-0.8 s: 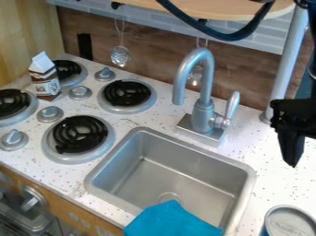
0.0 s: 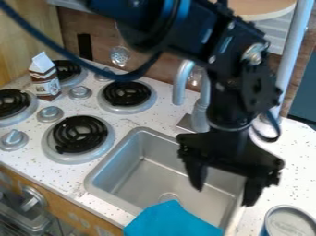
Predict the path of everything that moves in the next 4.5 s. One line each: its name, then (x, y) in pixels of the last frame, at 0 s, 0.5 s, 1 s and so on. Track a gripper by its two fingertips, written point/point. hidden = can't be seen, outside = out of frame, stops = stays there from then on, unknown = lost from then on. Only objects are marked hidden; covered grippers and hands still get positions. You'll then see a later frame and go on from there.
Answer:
blue and orange can: (289, 226) (289, 226) (287, 223) (285, 220) (282, 217) (289, 212) (297, 199) (302, 185) (300, 181) (297, 179)
black robot gripper: (199, 191)/(247, 206) (203, 228)/(249, 231) (216, 234)/(260, 234) (232, 234)/(273, 234) (248, 234)/(286, 234) (260, 234)/(300, 234) (272, 221)/(311, 231) (280, 205)/(314, 218) (267, 205)/(305, 219) (253, 209)/(293, 222)

